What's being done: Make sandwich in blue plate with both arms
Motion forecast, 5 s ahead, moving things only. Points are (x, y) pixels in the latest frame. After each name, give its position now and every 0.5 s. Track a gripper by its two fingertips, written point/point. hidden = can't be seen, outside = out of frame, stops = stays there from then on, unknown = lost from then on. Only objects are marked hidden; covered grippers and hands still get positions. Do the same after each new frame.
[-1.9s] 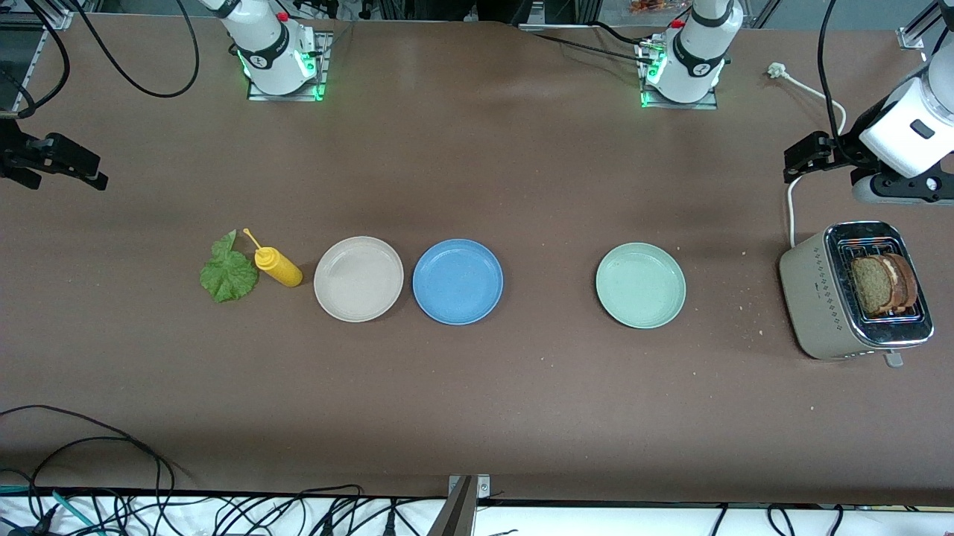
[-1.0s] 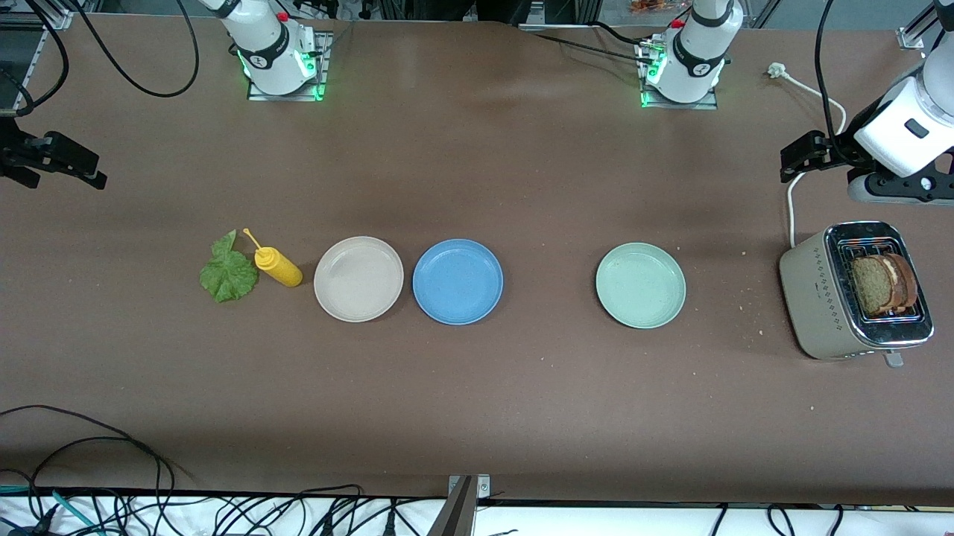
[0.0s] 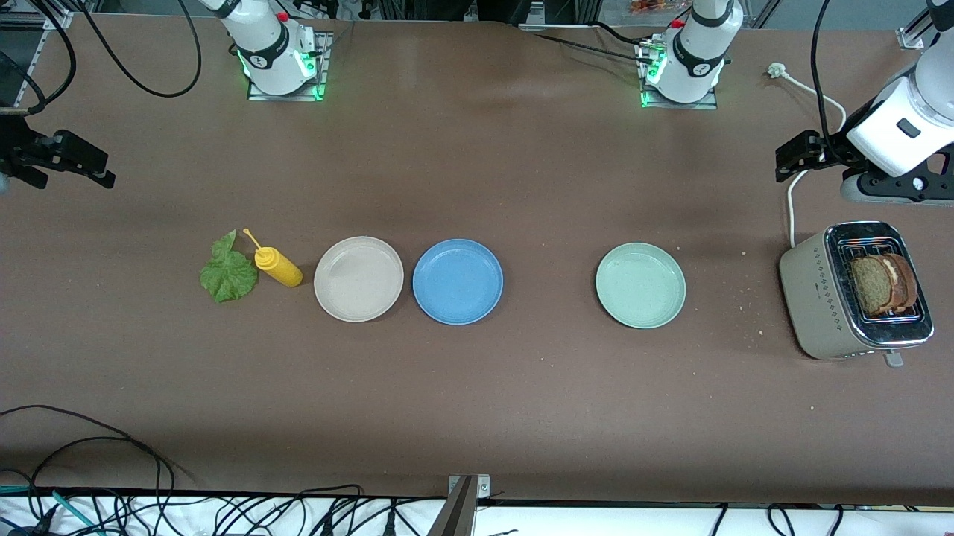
robot's left gripper: (780, 175)/(843, 179) (779, 175)/(841, 179) (777, 174)/(840, 179) (788, 174)/(853, 178) (796, 177)/(860, 179) (807, 178)/(874, 181) (817, 176)/(886, 179) (815, 176)/(884, 179) (814, 175)/(883, 178) (810, 168)/(878, 171) (810, 168)/(878, 171)
robot's right gripper: (47, 183)/(109, 183) (47, 182)/(109, 182) (47, 182)/(109, 181) (48, 182)/(110, 181) (52, 182)/(115, 181) (52, 182)/(115, 181) (62, 182)/(126, 179) stops

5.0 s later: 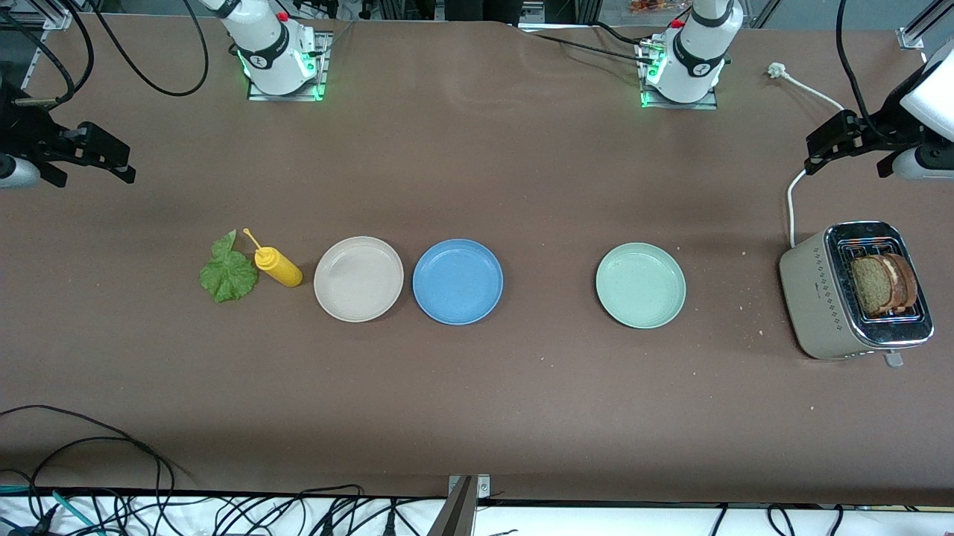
robot's left gripper: (810, 168)/(878, 171) (810, 168)/(878, 171) (810, 168)/(878, 171) (810, 168)/(878, 171) (810, 168)/(878, 171) (816, 170)/(884, 171) (831, 191)/(895, 188) (871, 191)/(934, 183) (885, 229)/(943, 217) (860, 259)/(915, 248) (851, 275)/(903, 264)

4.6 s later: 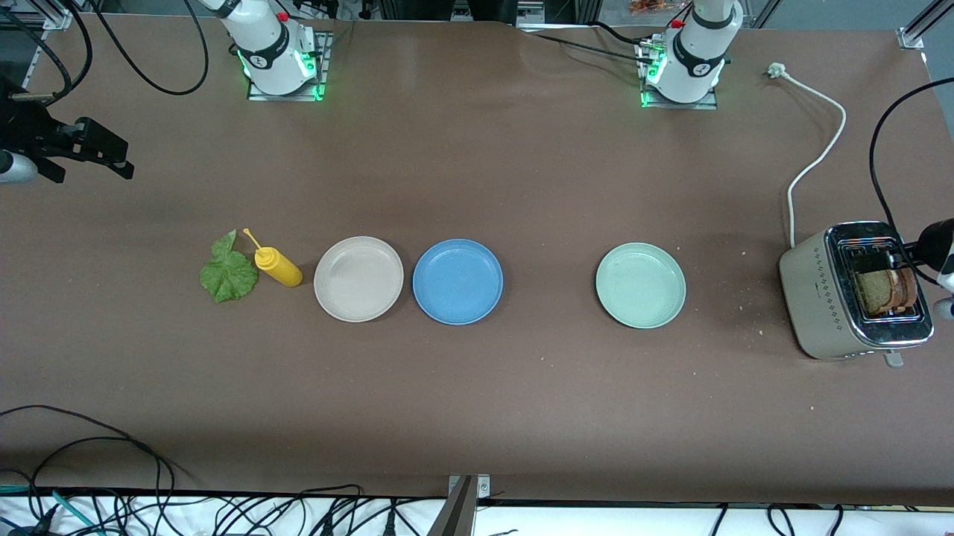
slice of brown bread: (868, 286) (868, 286) (868, 286) (868, 286) (868, 286) (866, 286) (868, 282) (876, 268) (884, 253) (856, 251) (784, 251)
robot's left gripper: (856, 264)/(911, 253) (853, 277)/(905, 267) (860, 285)/(910, 277) (852, 288)/(902, 281) (852, 288)/(898, 282) (859, 286)/(887, 283) (872, 284)/(880, 283) (902, 251)/(908, 251) (919, 230)/(925, 230) (887, 236)/(893, 236) (801, 235)/(807, 236)

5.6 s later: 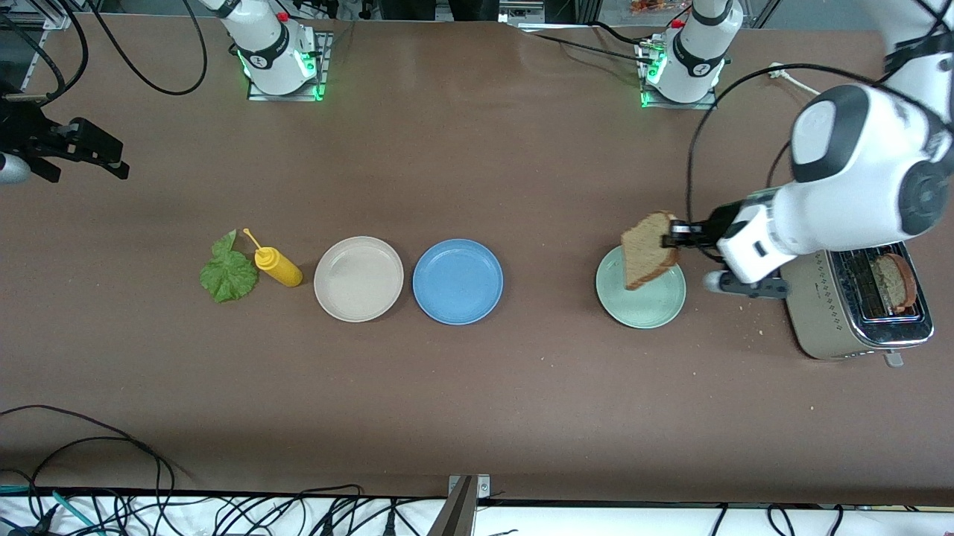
slice of brown bread: (648, 250) (537, 239) (479, 252) (456, 270) (452, 277) (452, 280) (454, 288) (453, 289) (462, 289) (470, 289) (474, 289)
robot's left gripper: (667, 240)/(671, 241) (551, 229)/(554, 230) (485, 242)/(488, 242) (464, 263)/(467, 263) (457, 267)/(460, 267) (462, 272)/(465, 272) (469, 280)/(473, 280) (466, 284)/(488, 285) (478, 300)/(510, 301) (557, 319)/(595, 323) (650, 265)/(695, 275)
robot's right gripper: (60, 176)/(123, 174) (49, 173)/(112, 172) (39, 167)/(102, 168) (42, 167)/(104, 167) (47, 169)/(109, 169) (47, 169)/(109, 169) (47, 169)/(109, 169) (47, 169)/(109, 169) (47, 169)/(110, 169) (51, 170)/(113, 170) (92, 198)/(146, 199)

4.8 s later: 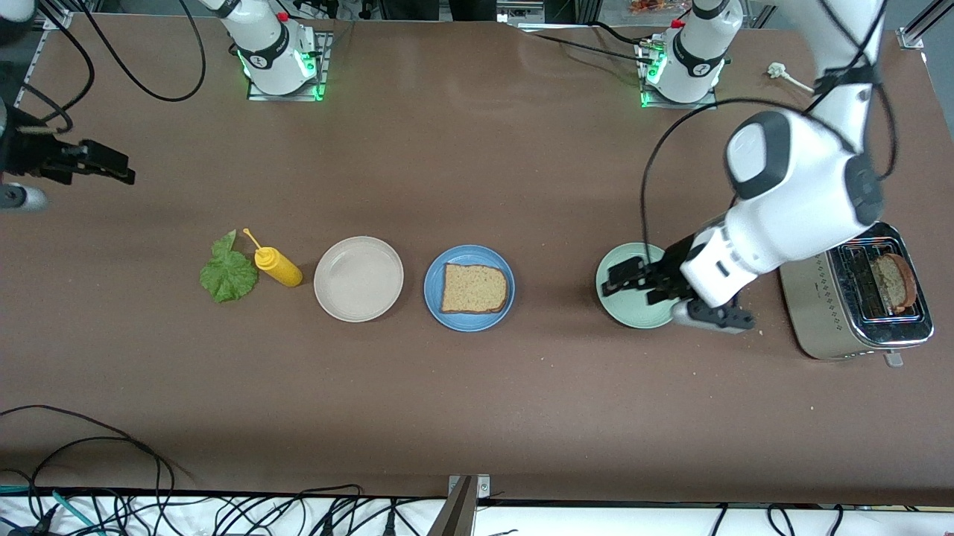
green lettuce leaf: (228, 271) (228, 271) (228, 271) (227, 270) (224, 269) (218, 268) (195, 268) (191, 260) (268, 258) (349, 269) (430, 280)
robot's left gripper: (599, 291)/(641, 299) (698, 234)/(749, 245) (771, 177)/(833, 185) (790, 157)/(855, 163) stops
robot's right gripper: (72, 179)/(130, 179) (116, 230)/(165, 232) (164, 252)/(206, 254) (186, 264)/(225, 266) (200, 266)/(232, 267) (212, 270)/(219, 271) (190, 271)/(196, 271) (178, 259)/(184, 259) (273, 249)/(279, 249) (392, 257)/(398, 258) (445, 289)/(450, 289)

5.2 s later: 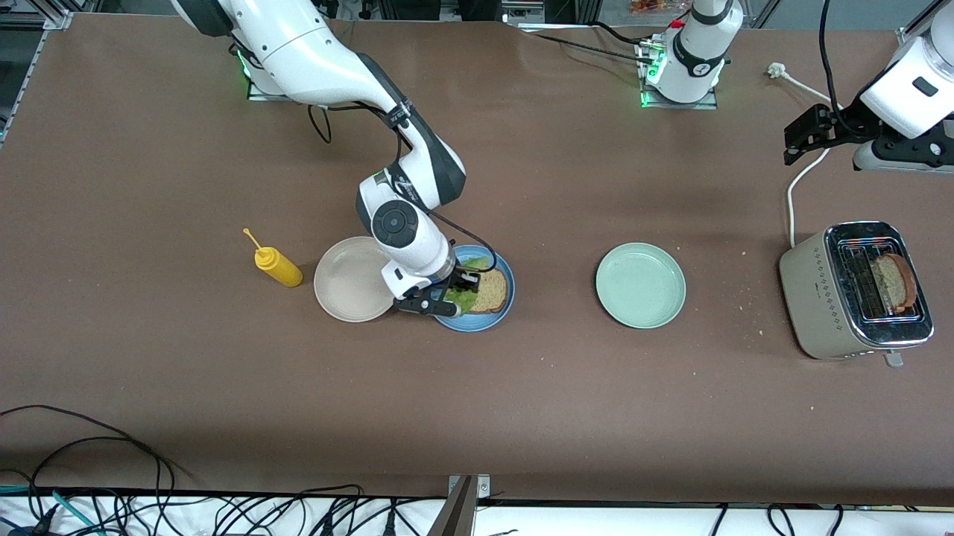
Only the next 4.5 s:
robot's right gripper: (455, 289)/(461, 290) (449, 286)/(479, 290) (387, 270)/(432, 271) (268, 244)/(321, 238) (135, 222)/(184, 203) (119, 242)/(154, 210) (158, 277)/(174, 237) (212, 288)/(216, 247) (256, 286)/(255, 248) (261, 285)/(262, 247)

